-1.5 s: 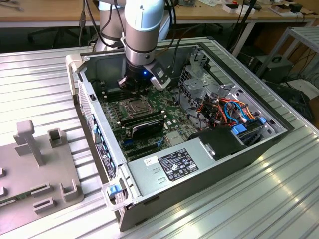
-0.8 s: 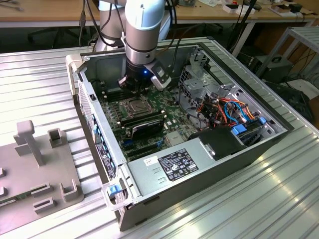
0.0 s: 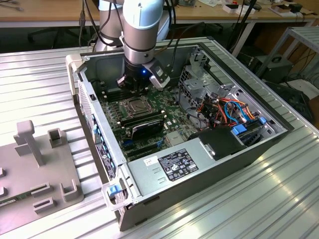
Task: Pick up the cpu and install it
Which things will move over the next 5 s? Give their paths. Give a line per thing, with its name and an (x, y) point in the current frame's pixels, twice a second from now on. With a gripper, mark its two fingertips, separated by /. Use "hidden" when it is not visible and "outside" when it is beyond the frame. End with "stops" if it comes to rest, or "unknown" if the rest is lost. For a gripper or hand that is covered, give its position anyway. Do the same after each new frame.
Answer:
gripper: (135, 95)/(135, 95) (131, 96)/(131, 96) (127, 96)/(127, 96) (127, 95)/(127, 95) (128, 94)/(127, 94) (128, 94)/(127, 94) (128, 94)/(127, 94) (128, 93)/(128, 93) stops

